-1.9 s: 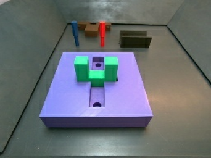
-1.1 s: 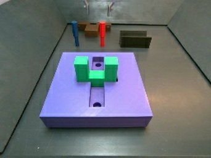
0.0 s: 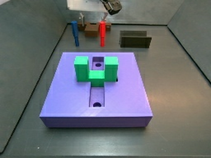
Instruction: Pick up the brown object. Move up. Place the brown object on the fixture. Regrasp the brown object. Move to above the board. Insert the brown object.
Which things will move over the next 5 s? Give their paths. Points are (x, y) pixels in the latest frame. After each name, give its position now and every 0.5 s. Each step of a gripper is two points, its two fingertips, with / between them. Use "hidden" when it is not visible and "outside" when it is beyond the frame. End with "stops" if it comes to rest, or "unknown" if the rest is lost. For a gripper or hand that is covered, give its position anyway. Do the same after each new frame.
brown T-shaped block: (94, 28) (94, 28) (94, 28) (94, 28) (94, 28) (93, 28) (93, 28) (92, 29) (91, 28) (92, 25) (97, 20)
gripper: (102, 26)/(84, 25) (101, 30)/(84, 29) (101, 32)/(84, 32) (101, 34)/(84, 33) (100, 35)/(83, 33) (100, 34)/(83, 33) (95, 34)/(88, 34) (94, 34)/(86, 34) (94, 34)/(86, 34) (94, 33)/(86, 33) (94, 23)/(86, 23)

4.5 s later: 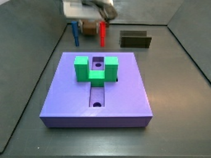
brown T-shaped block: (92, 25) (97, 20) (103, 14) (109, 9) (115, 11) (121, 13) (127, 19) (133, 23) (139, 24) (139, 25) (136, 27)
gripper: (94, 33)/(86, 33) (94, 23)/(86, 23) (104, 13)/(96, 13) (112, 10)/(103, 10) (119, 10)/(110, 9) (126, 9)/(117, 9) (131, 15)/(122, 15) (138, 23)/(129, 23) (147, 23)/(137, 23) (148, 22)/(138, 22) (145, 25)/(135, 25)

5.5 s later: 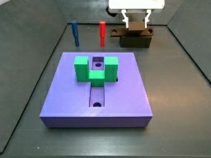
gripper: (141, 28)/(131, 29) (143, 31)/(126, 31) (146, 31)/(125, 31) (145, 28)/(124, 27) (146, 22)/(125, 22) (146, 20)/(126, 21) (145, 18)/(124, 17) (151, 20)/(129, 19) (150, 18)/(128, 19) (148, 18)/(126, 19) (148, 18)/(125, 20)

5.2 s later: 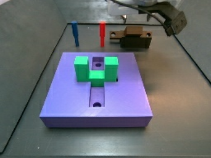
brown T-shaped block: (132, 33) (132, 33) (132, 33) (132, 33) (132, 33) (133, 33) (132, 31) (134, 20) (135, 10) (137, 0) hidden
gripper: (147, 20)/(125, 22) (146, 22)/(124, 24) (147, 28)/(126, 29) (145, 32)/(124, 33) (144, 33)/(124, 33) (139, 33)/(129, 33) (138, 32)/(129, 32) (139, 33)/(130, 33) (139, 26)/(129, 25) outside outside

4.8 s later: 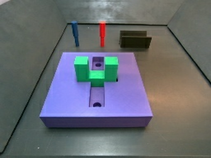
brown T-shaped block: hidden hidden hidden hidden (125, 1) (108, 7) (105, 19) (105, 31) (100, 48) (96, 53) (95, 62)
gripper: outside outside outside outside outside outside outside (102, 13)/(99, 7) (102, 35)/(103, 27) (94, 39)/(96, 30) (94, 48)/(95, 40)

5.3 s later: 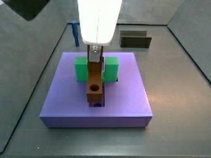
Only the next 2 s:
brown T-shaped block: (95, 69) (95, 72) (96, 74) (95, 73) (98, 76)
gripper: (94, 55)/(94, 47) (94, 59)/(94, 50) (95, 62)/(96, 52) stops

